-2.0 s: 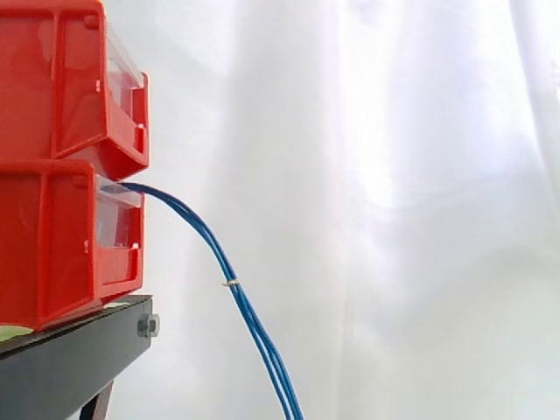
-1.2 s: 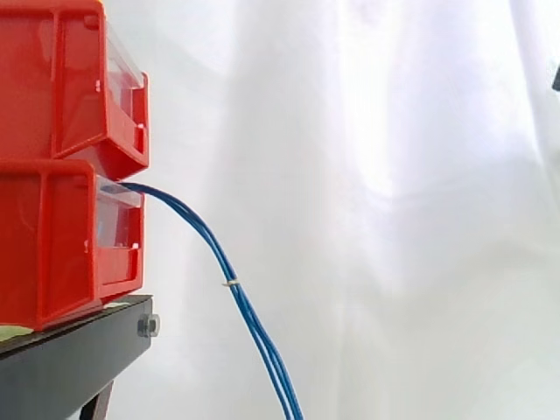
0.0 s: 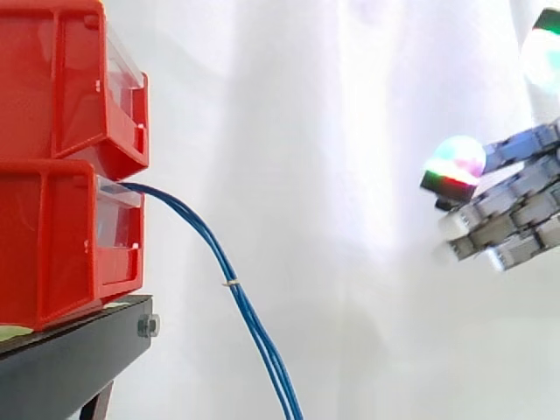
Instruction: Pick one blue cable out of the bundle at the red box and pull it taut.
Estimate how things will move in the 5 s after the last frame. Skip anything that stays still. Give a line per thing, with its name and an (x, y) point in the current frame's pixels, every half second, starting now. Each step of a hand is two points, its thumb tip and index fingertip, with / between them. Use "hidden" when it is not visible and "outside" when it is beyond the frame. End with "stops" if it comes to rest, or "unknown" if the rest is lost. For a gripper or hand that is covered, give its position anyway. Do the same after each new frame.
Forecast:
blue cable: (227, 271) (227, 271) (227, 271) (227, 271) (227, 271) (231, 270) (241, 267) (250, 263) (258, 261) (265, 259) (277, 255)
blue cable: (226, 274) (226, 274) (226, 274) (226, 274) (226, 274) (230, 272) (241, 268) (252, 263) (260, 261) (268, 259) (280, 254)
blue cable: (230, 271) (230, 271) (230, 271) (230, 271) (230, 271) (233, 270) (241, 268) (248, 266) (256, 263) (263, 261) (272, 255)
five-fingered robot hand: (538, 66)/(450, 158) (531, 110)/(400, 175) (484, 144)/(372, 204) (433, 179)/(327, 239) (369, 216)/(263, 278) (314, 252)/(215, 318) (312, 257)/(227, 318) (310, 262)/(240, 318) (297, 255)/(236, 294) (285, 248)/(233, 270) (303, 242)/(235, 262)

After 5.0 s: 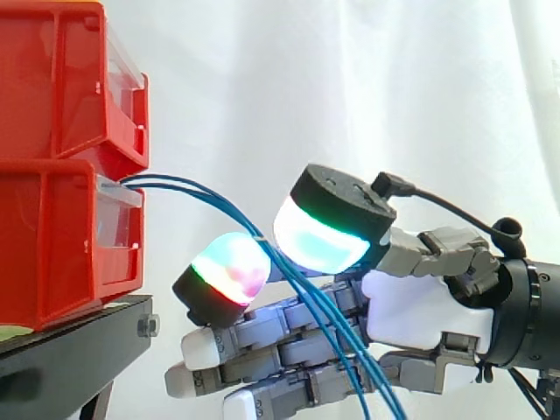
blue cable: (277, 255) (288, 251) (292, 247) (296, 242) (299, 241) (288, 236) (297, 239) (297, 239) (288, 238) (305, 229) (308, 229)
blue cable: (280, 254) (290, 250) (291, 246) (293, 242) (295, 241) (283, 235) (292, 235) (289, 233) (277, 223) (299, 222) (301, 222)
blue cable: (272, 255) (283, 251) (290, 248) (298, 245) (300, 245) (291, 241) (304, 246) (304, 246) (293, 243) (318, 239) (320, 239)
five-fingered robot hand: (303, 242)/(235, 262) (291, 228)/(248, 258) (297, 213)/(252, 253) (304, 198)/(256, 248) (297, 213)/(264, 246) (311, 239)/(265, 247) (311, 213)/(264, 246) (302, 214)/(265, 246) (309, 233)/(265, 246) (307, 186)/(266, 232) (311, 186)/(267, 232)

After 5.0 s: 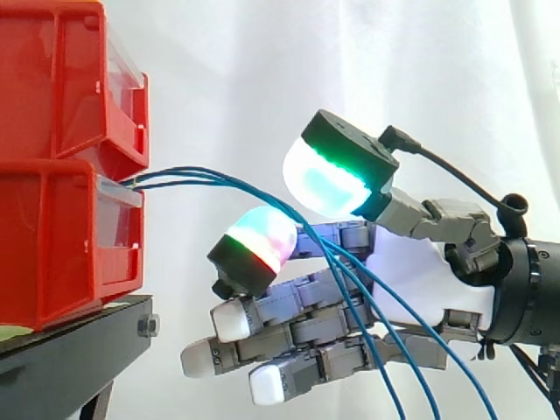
blue cable: (308, 229) (309, 228) (306, 229) (295, 227) (301, 227) (308, 228) (307, 229) (296, 239) stops
blue cable: (301, 222) (304, 223) (303, 226) (291, 223) (296, 223) (300, 222) (303, 226) (291, 236) (294, 240) stops
blue cable: (320, 239) (312, 237) (311, 238) (297, 234) (305, 235) (314, 236) (311, 236) (297, 245) stops
five-fingered robot hand: (311, 186)/(267, 232) (296, 192)/(269, 230) (297, 195)/(268, 232) (307, 208)/(267, 232) (301, 200)/(268, 231) (296, 192)/(270, 230) (299, 197)/(271, 232) (326, 248)/(279, 251) (311, 224)/(280, 250) (306, 217)/(281, 251) (307, 218)/(276, 249)

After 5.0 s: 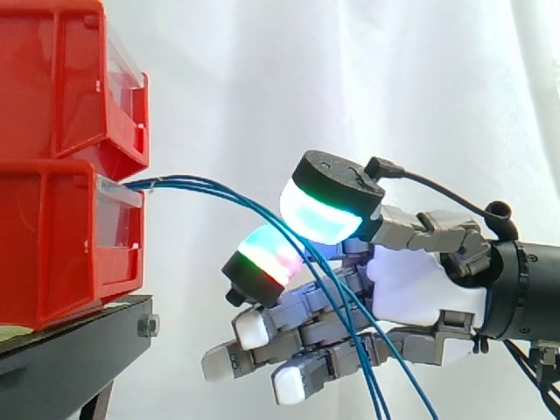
blue cable: (298, 236) (312, 235) (310, 233) (313, 226) (312, 224) (310, 223) (309, 221) stops
blue cable: (291, 241) (303, 240) (274, 239) (236, 238) (240, 241) (241, 243) (241, 246) (239, 252) (232, 259) (228, 261) (221, 263)
blue cable: (302, 245) (315, 244) (318, 242) (324, 237) (322, 235) (318, 231) (317, 229) stops
five-fingered robot hand: (307, 218)/(276, 249) (325, 219)/(293, 251) (334, 216)/(295, 251) (339, 196)/(289, 238) (341, 199)/(287, 236) (344, 216)/(291, 237) (345, 227)/(294, 237) (335, 213)/(296, 235) (337, 213)/(296, 234) (339, 214)/(296, 233) (333, 208)/(291, 231)

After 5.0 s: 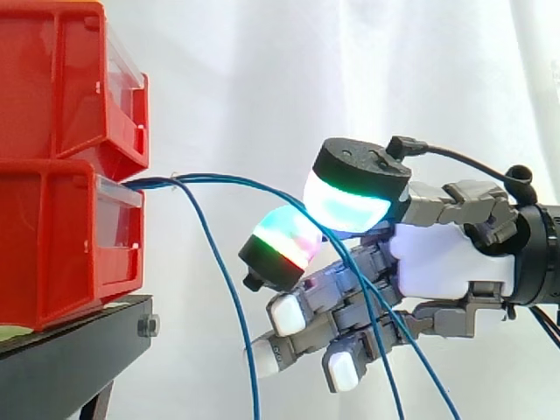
blue cable: (312, 219) (310, 219) (307, 219) (307, 216) (308, 218) (314, 219) (321, 219) (325, 219) stops
blue cable: (321, 227) (317, 228) (312, 228) (311, 225) (309, 228) (315, 229) (321, 230) (326, 230) (329, 230) (330, 227) (320, 233)
five-fingered robot hand: (333, 208)/(291, 231) (337, 216)/(290, 231) (339, 224)/(289, 232) (350, 238)/(291, 233) (364, 268)/(289, 235) (352, 242)/(292, 234) (340, 217)/(294, 234) (332, 195)/(297, 233) (338, 191)/(301, 234) (344, 201)/(305, 234) (346, 208)/(307, 233)

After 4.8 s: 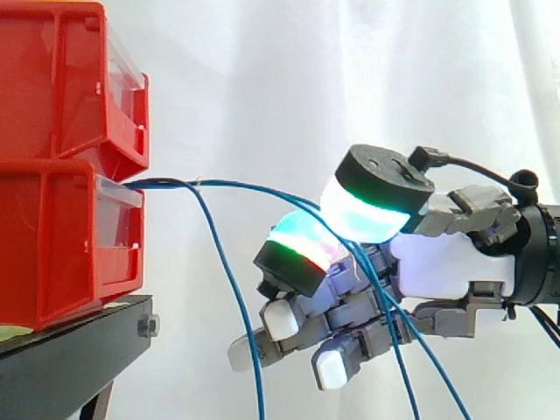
blue cable: (323, 218) (327, 213) (331, 211) (334, 207) (332, 206) (329, 206) (325, 203) (328, 197) (332, 196) (342, 216) (352, 235)
blue cable: (225, 262) (223, 261) (223, 261) (225, 260) (225, 260) (225, 260) (222, 261) (219, 261) (212, 263) (193, 268) (174, 274)
blue cable: (328, 226) (308, 244) (309, 249) (313, 246) (308, 249) (295, 256) (262, 264) (262, 264) (261, 266) (255, 269) (250, 273)
five-fingered robot hand: (349, 218)/(307, 234) (342, 194)/(306, 232) (333, 183)/(308, 229) (323, 181)/(308, 223) (326, 174)/(305, 222) (330, 170)/(301, 222) (329, 182)/(300, 220) (335, 180)/(307, 215) (347, 184)/(319, 216) (381, 213)/(355, 245) (416, 241)/(392, 273)

